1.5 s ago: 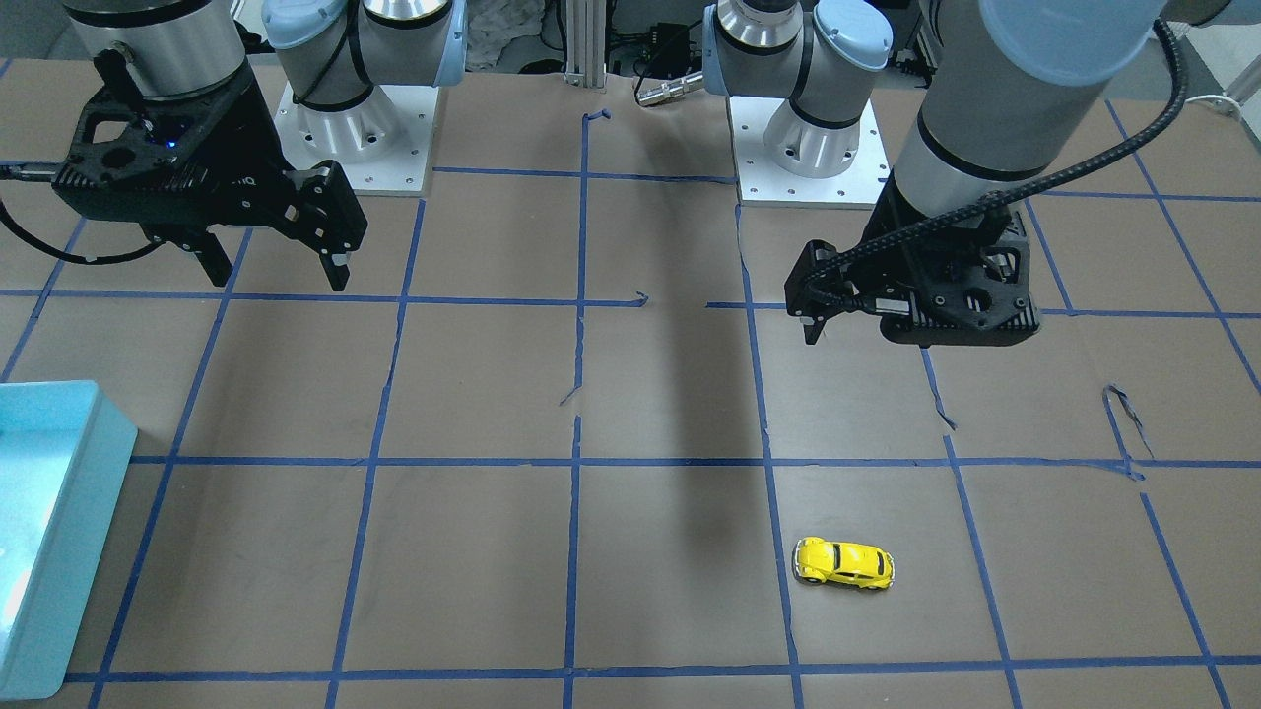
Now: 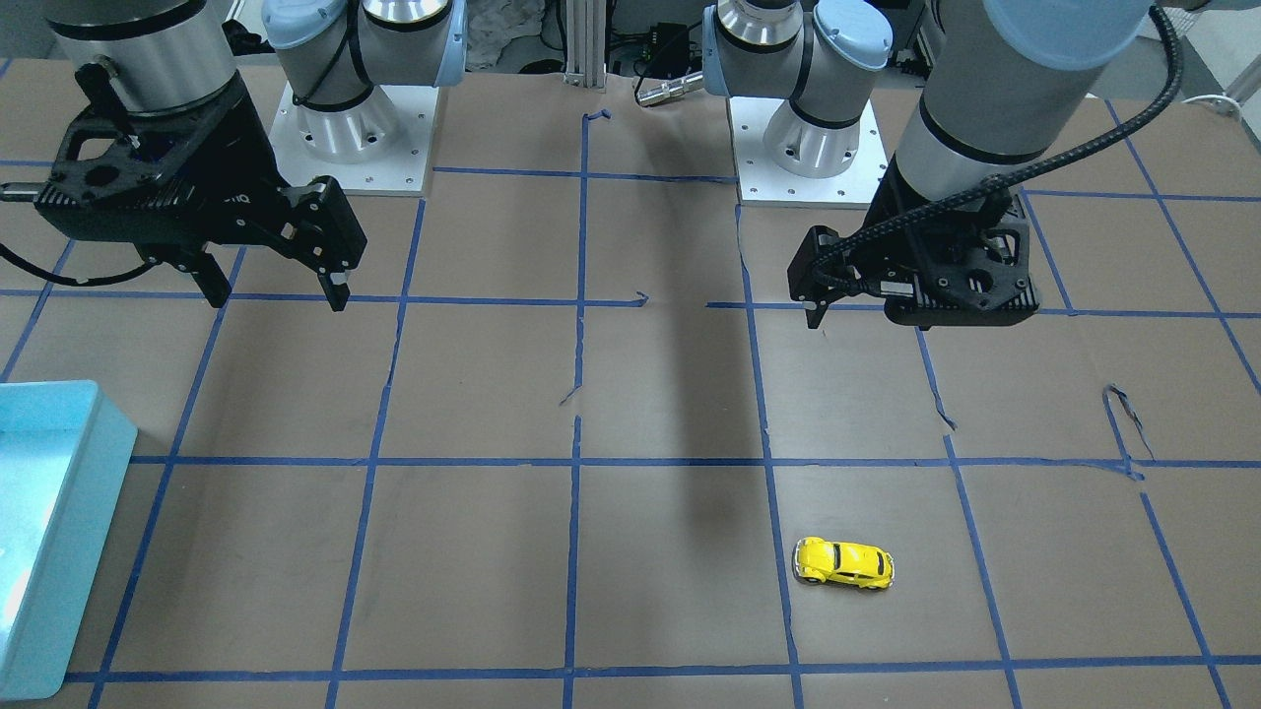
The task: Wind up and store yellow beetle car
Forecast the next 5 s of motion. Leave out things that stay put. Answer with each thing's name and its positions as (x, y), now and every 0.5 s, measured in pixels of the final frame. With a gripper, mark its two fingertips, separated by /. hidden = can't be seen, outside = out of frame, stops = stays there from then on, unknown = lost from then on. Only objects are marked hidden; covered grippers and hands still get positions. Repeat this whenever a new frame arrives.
robot's left gripper: (913, 325)/(814, 323) (915, 323)/(816, 322) (915, 323)/(816, 322) (914, 323)/(815, 322) (917, 337)/(818, 336) (943, 389)/(851, 405) (917, 434)/(869, 491) (883, 488)/(871, 562) (860, 526)/(856, 600) (849, 529)/(848, 600) (845, 548)/(846, 584)

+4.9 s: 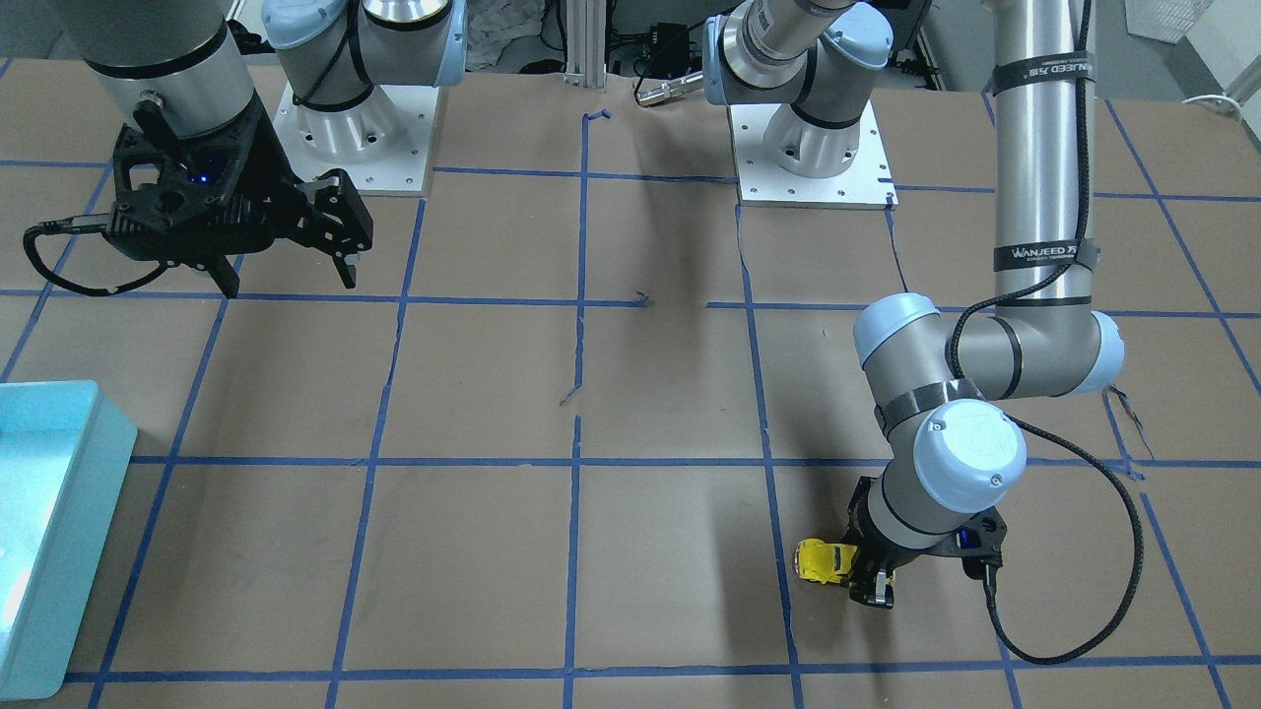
yellow beetle toy car: (843, 563) (819, 564) (795, 565) (771, 565) (817, 567) (870, 569) (924, 571) (837, 569) (718, 565) (508, 560) (331, 550)
robot's left gripper: (845, 542)/(846, 588) (835, 553)/(838, 590) (766, 547)/(770, 583) (765, 547)/(769, 583) (794, 555)/(800, 591) (860, 559)/(867, 595) (918, 557)/(925, 592) (962, 556)/(971, 591) (972, 538)/(993, 612) (1008, 513)/(1001, 585) (1123, 397)/(1072, 454)

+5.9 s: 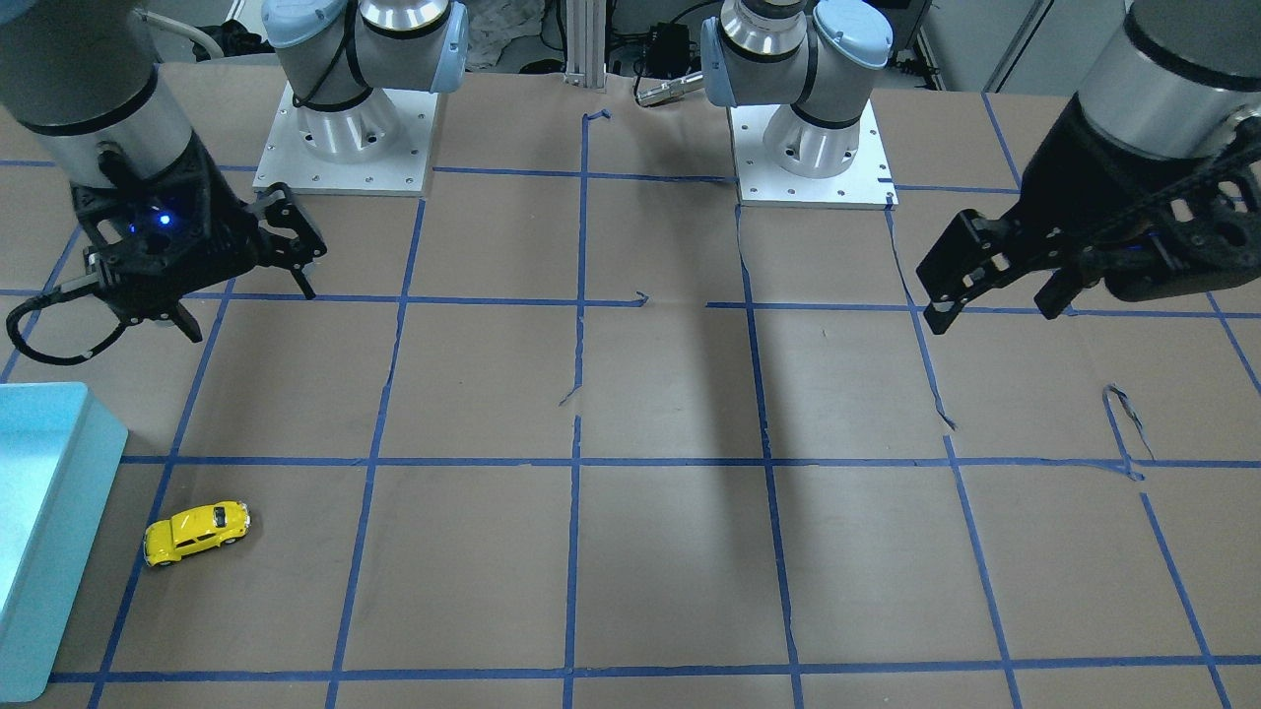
yellow beetle toy car: (197, 532) (197, 532) (197, 532) (197, 532) (197, 532) (154, 526) (68, 513) (4, 508) (3, 522) (2, 532) (3, 534)
robot's left gripper: (1040, 313)/(941, 328) (958, 319)/(863, 325) (931, 309)/(832, 306) (940, 302)/(841, 299) (950, 301)/(851, 300) (949, 302)/(850, 301) (954, 305)/(854, 305) stops
robot's right gripper: (311, 295)/(209, 333) (214, 369)/(141, 445) (154, 460)/(116, 545) (182, 488)/(173, 563) (197, 493)/(193, 564) (186, 511)/(181, 547) (83, 482)/(69, 524) outside outside outside outside

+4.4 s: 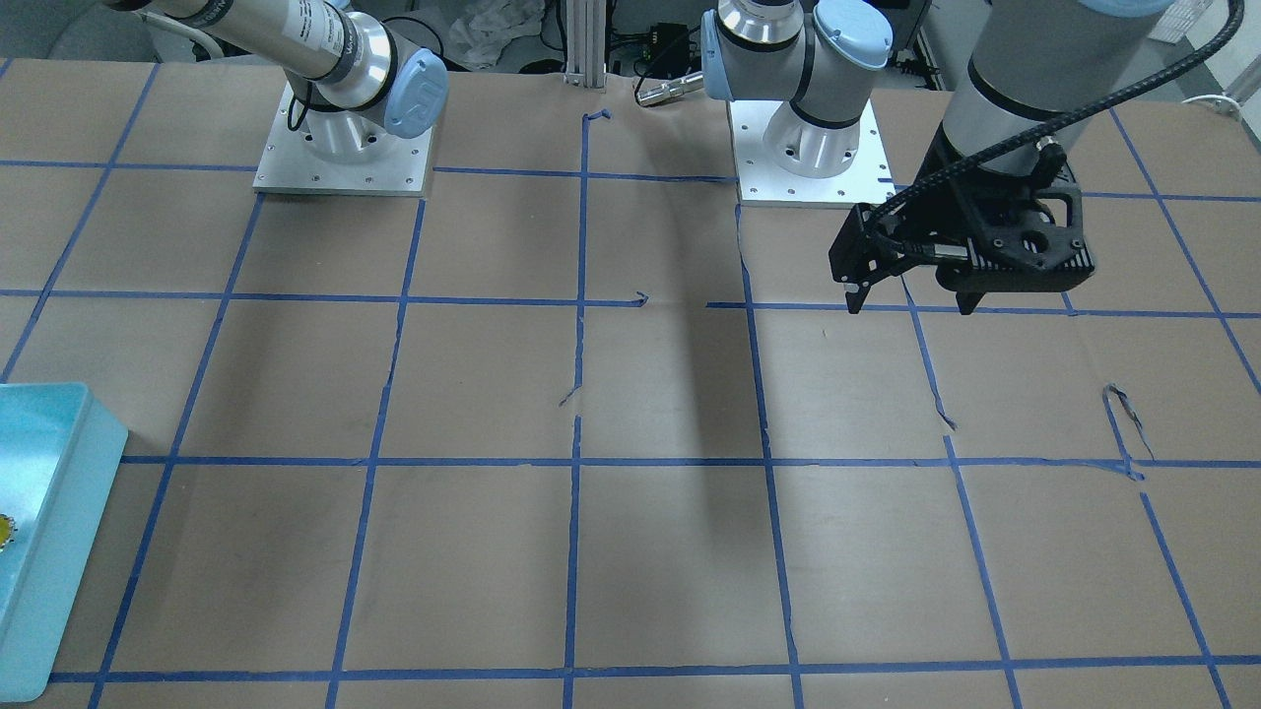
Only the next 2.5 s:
robot's right gripper: outside outside (123, 424)/(37, 507) (303, 352)/(201, 403) (374, 313)/(263, 333) (348, 305)/(237, 319)

